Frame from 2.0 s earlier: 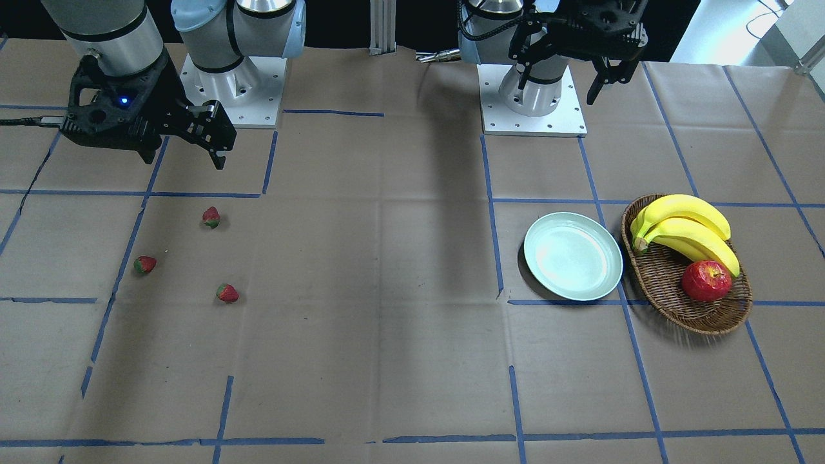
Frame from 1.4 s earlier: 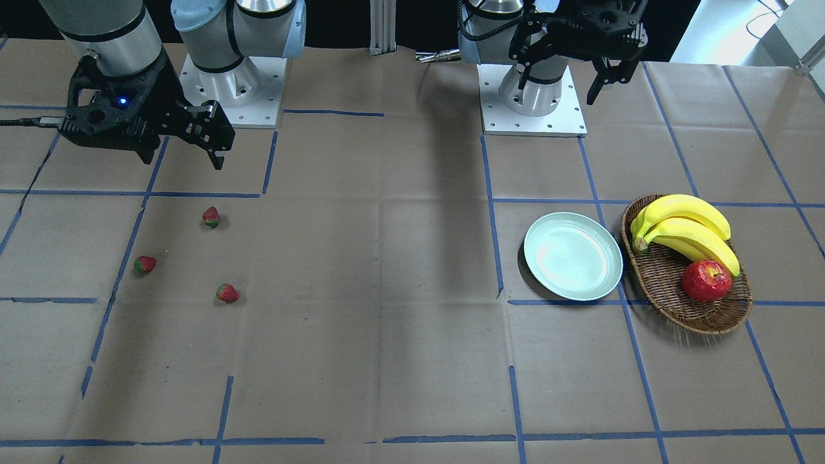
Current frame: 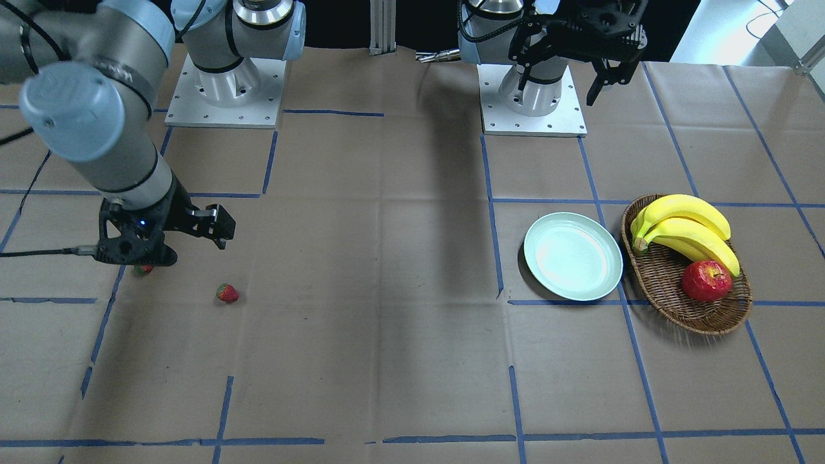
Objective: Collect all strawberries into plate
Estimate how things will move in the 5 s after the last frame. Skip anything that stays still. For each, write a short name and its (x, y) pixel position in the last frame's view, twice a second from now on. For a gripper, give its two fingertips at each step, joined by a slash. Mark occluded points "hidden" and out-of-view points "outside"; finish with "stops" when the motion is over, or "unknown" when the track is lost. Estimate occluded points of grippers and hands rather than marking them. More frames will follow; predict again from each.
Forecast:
red strawberry: (227, 294) (227, 294) (227, 294) (253, 294) (279, 295) (309, 295) (364, 295) (384, 298) stops
robot's left gripper: (584, 102)/(523, 89) (584, 100)/(522, 87) (583, 100)/(522, 87) (583, 99)/(522, 86) (582, 99)/(521, 86) (581, 99)/(520, 86) (581, 99)/(520, 86) (581, 99)/(520, 86) (581, 99)/(520, 86) (580, 102)/(520, 89) (563, 155)/(506, 141)
robot's right gripper: (221, 254)/(165, 251) (242, 290)/(194, 288) (247, 298)/(202, 296) (233, 302)/(214, 301) (233, 309)/(213, 308) (319, 302)/(300, 300) (385, 304)/(367, 302) (397, 305)/(367, 300) (348, 286)/(297, 280) (247, 248)/(194, 246) (213, 221)/(164, 224)

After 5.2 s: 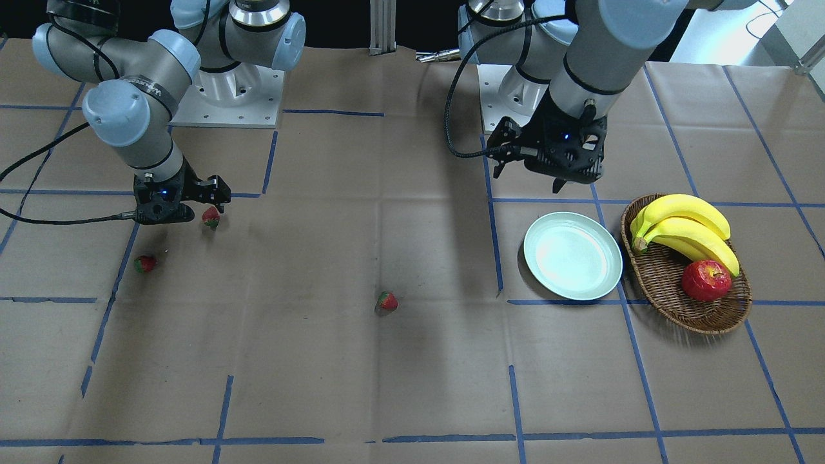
red strawberry: (210, 218) (210, 218) (210, 218) (203, 226) (186, 245) (169, 264) (164, 279) (168, 291) (203, 294) (310, 292) (368, 293)
robot's left gripper: (554, 185)/(499, 171) (499, 249)/(449, 236) (452, 297)/(403, 283) (418, 311)/(372, 298) (407, 311)/(366, 299) (400, 312)/(365, 302) (401, 314)/(365, 304) (395, 312)/(376, 307) (480, 292)/(459, 286) (580, 251)/(561, 247) (587, 249)/(568, 245)
robot's right gripper: (218, 220)/(172, 223) (232, 218)/(190, 221) (225, 225)/(197, 226) (208, 234)/(192, 235) (187, 246)/(170, 247) (166, 262)/(148, 262) (178, 288)/(159, 288) (178, 293)/(159, 293) (211, 294)/(192, 294) (338, 299)/(321, 297) (398, 306)/(381, 304)

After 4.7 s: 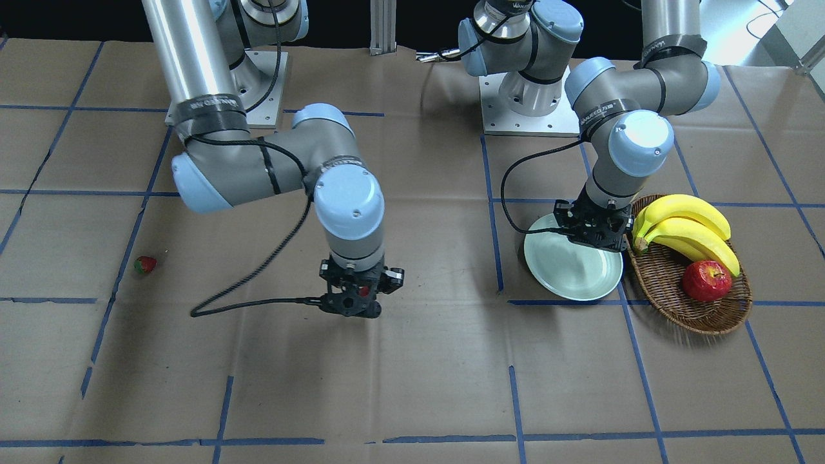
red strawberry: (363, 291) (372, 294) (380, 298) (387, 300) (387, 300) hidden hidden hidden hidden hidden hidden
robot's left gripper: (589, 249)/(571, 245) (595, 250)/(560, 243) (589, 252)/(546, 242) (565, 241)/(519, 232) (503, 242)/(456, 234) (433, 284)/(386, 276) (410, 304)/(367, 297) (407, 312)/(365, 305) (403, 314)/(369, 308) (411, 307)/(394, 304) (513, 276)/(496, 272)
robot's right gripper: (384, 303)/(367, 301) (393, 310)/(377, 307) (397, 308)/(355, 301) (316, 288)/(261, 283) (199, 272)/(143, 270) (154, 270)/(104, 270) (158, 273)/(111, 272) (150, 278)/(122, 277) (136, 283)/(119, 282) (128, 293)/(110, 293) (233, 297)/(215, 296)

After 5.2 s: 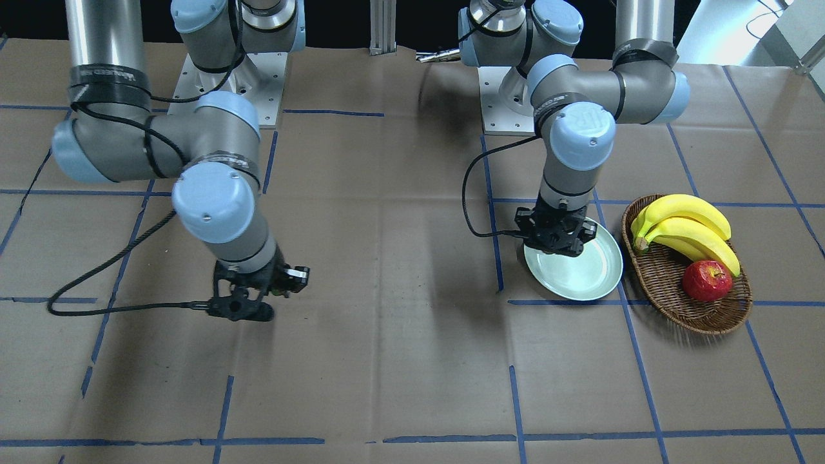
robot's left gripper: (550, 262)/(533, 258) (591, 247)/(574, 244) (595, 252)/(556, 244) (556, 258)/(512, 251) (500, 260)/(454, 251) (424, 289)/(378, 275) (404, 308)/(361, 292) (400, 310)/(365, 297) (405, 307)/(389, 302) (508, 279)/(491, 273) (575, 261)/(560, 256)
robot's right gripper: (280, 299)/(263, 297) (374, 308)/(359, 305) (392, 305)/(377, 302) (393, 303)/(348, 295) (295, 263)/(240, 254) (238, 193)/(177, 188) (243, 160)/(183, 158) (228, 158)/(166, 153) stops

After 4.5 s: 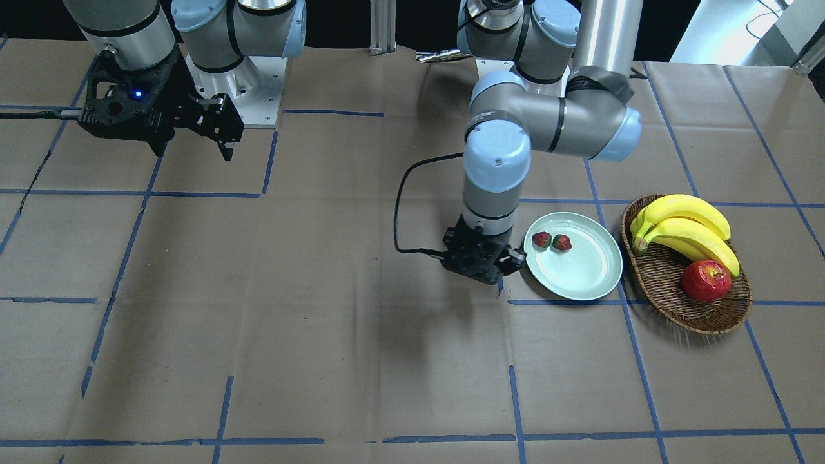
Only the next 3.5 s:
robot's left gripper: (497, 282)/(481, 277) (571, 262)/(556, 256) (600, 261)/(567, 251) (597, 264)/(553, 251) (564, 248)/(515, 239) (578, 169)/(519, 161) (588, 115)/(525, 105) (586, 109)/(524, 99)

